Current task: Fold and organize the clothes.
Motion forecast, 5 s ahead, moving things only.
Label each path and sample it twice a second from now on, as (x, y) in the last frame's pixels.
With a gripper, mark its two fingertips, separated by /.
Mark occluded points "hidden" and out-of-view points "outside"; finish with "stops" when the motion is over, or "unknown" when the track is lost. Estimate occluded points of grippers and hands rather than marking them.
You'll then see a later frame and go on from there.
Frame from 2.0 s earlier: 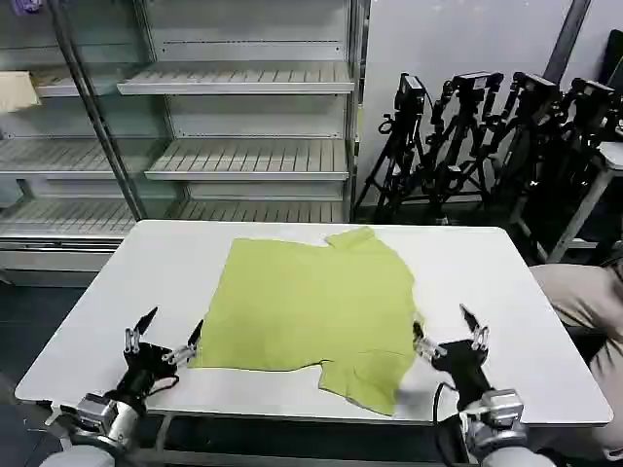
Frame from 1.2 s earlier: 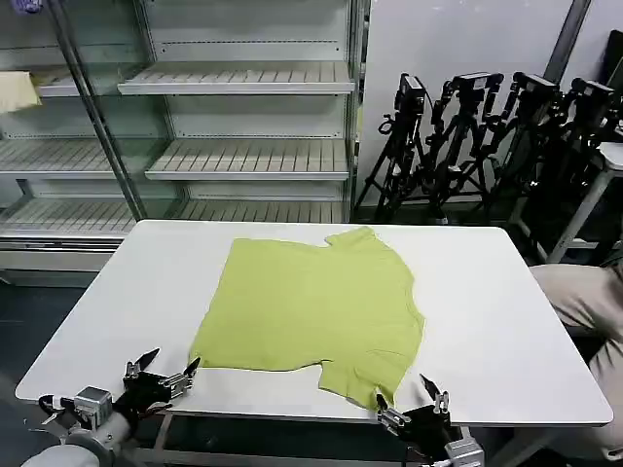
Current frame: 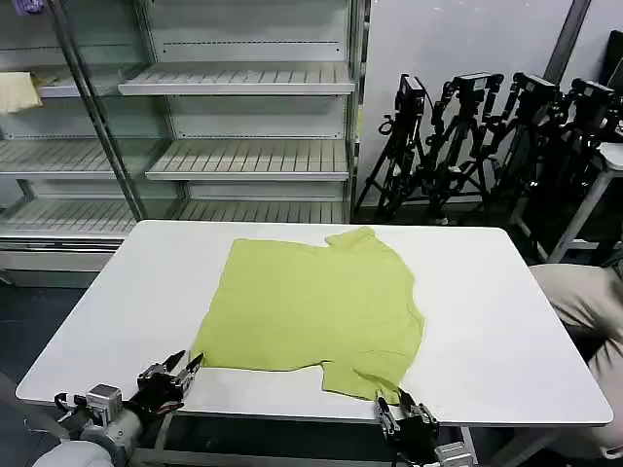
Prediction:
lime green T-shirt: (316, 311) (317, 310) (319, 296) (317, 285) (316, 283) (315, 283) (315, 283) (315, 284) (314, 284) (311, 295) (315, 322)
robot's left gripper: (190, 354)/(190, 354) (201, 346)/(201, 346) (206, 315)/(207, 315) (213, 294)/(213, 294) (216, 286)/(217, 286) (199, 281)/(228, 283) (186, 285)/(217, 289) (209, 303)/(210, 303) (214, 313)/(215, 313) (210, 321)/(210, 321) (207, 360)/(208, 360)
robot's right gripper: (389, 393)/(389, 393) (390, 375)/(390, 375) (399, 324)/(399, 324) (392, 295)/(392, 295) (380, 286)/(380, 286) (375, 288)/(405, 280) (389, 305)/(421, 297) (410, 323)/(410, 323) (405, 330)/(405, 330) (406, 341)/(406, 341) (425, 366)/(425, 366)

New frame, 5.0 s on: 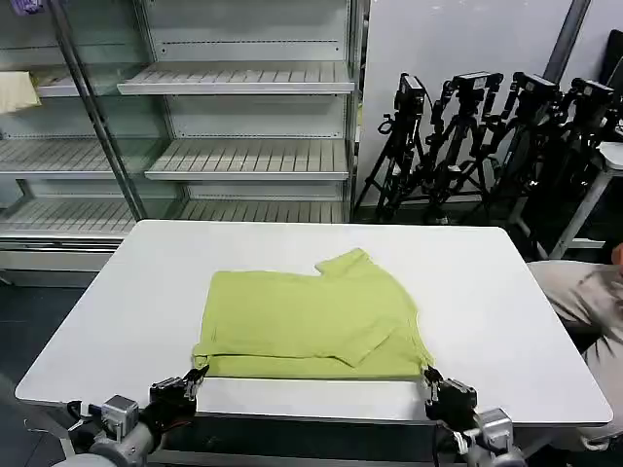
lime green T-shirt: (315, 322) (314, 331) (313, 333) (313, 333) (313, 333) (313, 333) (312, 333) (307, 331) (307, 330) (306, 332) (304, 339)
robot's left gripper: (207, 360)/(208, 360) (170, 343)/(207, 354) (181, 282)/(216, 293) (203, 263)/(233, 271) (208, 265)/(235, 272) (205, 267)/(232, 272) (214, 273)/(214, 273) (215, 276)/(216, 276) (216, 270)/(217, 270) (214, 271)/(214, 272) (203, 285)/(203, 285)
robot's right gripper: (425, 366)/(425, 366) (411, 374)/(450, 359) (393, 286)/(427, 277) (370, 251)/(400, 245) (359, 251)/(387, 246) (358, 254)/(386, 250) (367, 254)/(367, 254) (361, 256)/(361, 256) (369, 251)/(369, 251) (377, 261)/(377, 261) (379, 277)/(379, 277)

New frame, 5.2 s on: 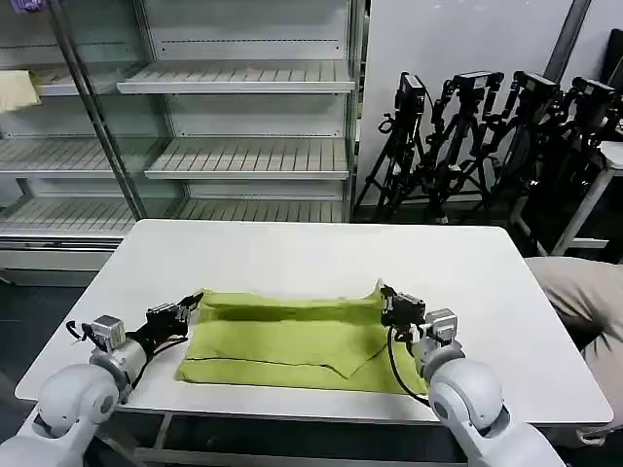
lime green T-shirt: (304, 341) (304, 347) (304, 348) (304, 348) (304, 348) (304, 348) (304, 348) (279, 348) (272, 347) (265, 346) (258, 344)
robot's left gripper: (200, 290)/(200, 290) (199, 305)/(199, 306) (202, 318)/(203, 318) (180, 317)/(212, 324) (182, 326)/(214, 328) (198, 334)/(199, 334) (204, 337)/(205, 337) (184, 325)/(184, 325) (115, 291)/(115, 291) (198, 299)/(198, 299) (260, 316)/(260, 316)
robot's right gripper: (380, 285)/(380, 285) (382, 299)/(382, 299) (384, 306)/(384, 306) (372, 315)/(405, 304) (382, 317)/(415, 307) (382, 317)/(415, 307) (382, 319)/(415, 308) (384, 317)/(417, 307) (388, 319)/(421, 309) (418, 307)/(454, 298) (433, 303)/(471, 296)

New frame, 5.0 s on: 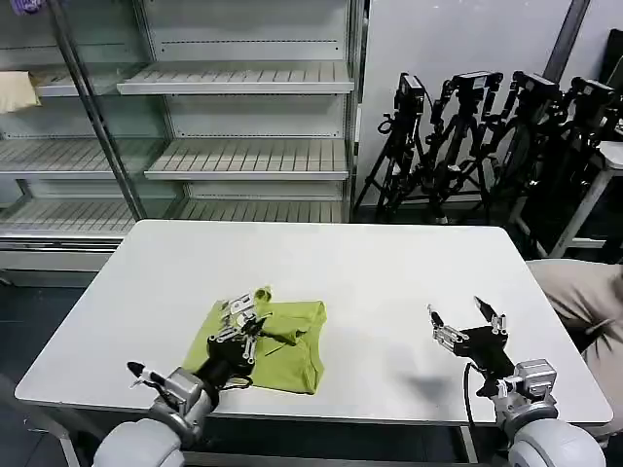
lime green T-shirt: (258, 344) (259, 344) (260, 344) (261, 344) (261, 344) (261, 345) (261, 345) (261, 345) (244, 342) (185, 332) (204, 330)
robot's left gripper: (260, 316)/(260, 316) (280, 316)/(280, 316) (283, 315)/(284, 315) (268, 301)/(300, 321) (271, 280)/(304, 296) (205, 298)/(239, 304) (210, 322)/(220, 323) (220, 330)/(220, 330) (219, 331)/(219, 331) (118, 306)/(118, 306) (117, 275)/(117, 275)
robot's right gripper: (433, 303)/(471, 296) (434, 301)/(472, 294) (431, 297)/(469, 290) (433, 298)/(470, 291) (430, 301)/(467, 294) (427, 295)/(464, 289) (428, 299)/(466, 291) (431, 298)/(469, 290) (431, 296)/(470, 289) (423, 292)/(461, 285) (428, 294)/(466, 288)

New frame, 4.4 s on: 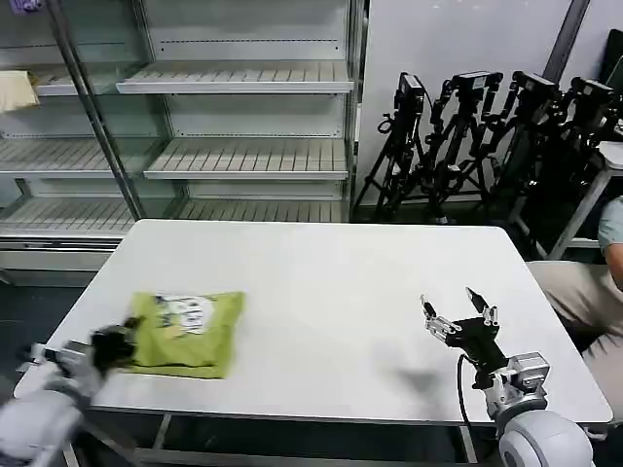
lime green T-shirt: (181, 333) (200, 330) (219, 328) (238, 325) (227, 303) (202, 282) (167, 276) (178, 300) (226, 316) (254, 315) (265, 315)
robot's left gripper: (151, 315)/(151, 315) (88, 268)/(88, 268) (248, 336)/(248, 336) (280, 311)/(280, 311) (242, 272)/(243, 273) (185, 244)/(185, 244) (140, 238)/(140, 238) (206, 288)/(206, 288) (270, 304)/(270, 304) (290, 291)/(291, 291) (286, 288)/(320, 287)
robot's right gripper: (425, 293)/(463, 286) (426, 293)/(463, 287) (439, 297)/(477, 291) (444, 291)/(482, 285) (437, 287)/(475, 281) (440, 286)/(478, 280) (442, 290)/(480, 284) (446, 296)/(485, 290) (444, 292)/(482, 285) (436, 268)/(474, 259) (433, 255)/(471, 245)

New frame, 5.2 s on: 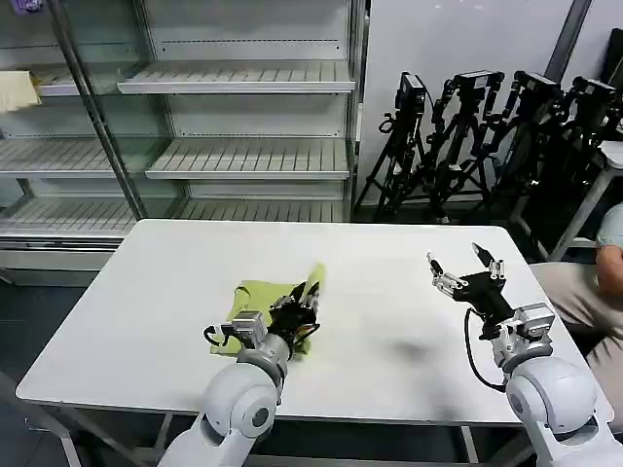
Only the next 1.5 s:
lime green T-shirt: (268, 316) (278, 319) (286, 322) (286, 322)
robot's left gripper: (290, 284)/(324, 282) (268, 253)/(301, 252) (185, 237)/(221, 247) (159, 236)/(198, 251)
robot's right gripper: (432, 252)/(470, 243) (427, 247)/(465, 238) (410, 248)/(446, 238) (408, 252)/(444, 242)

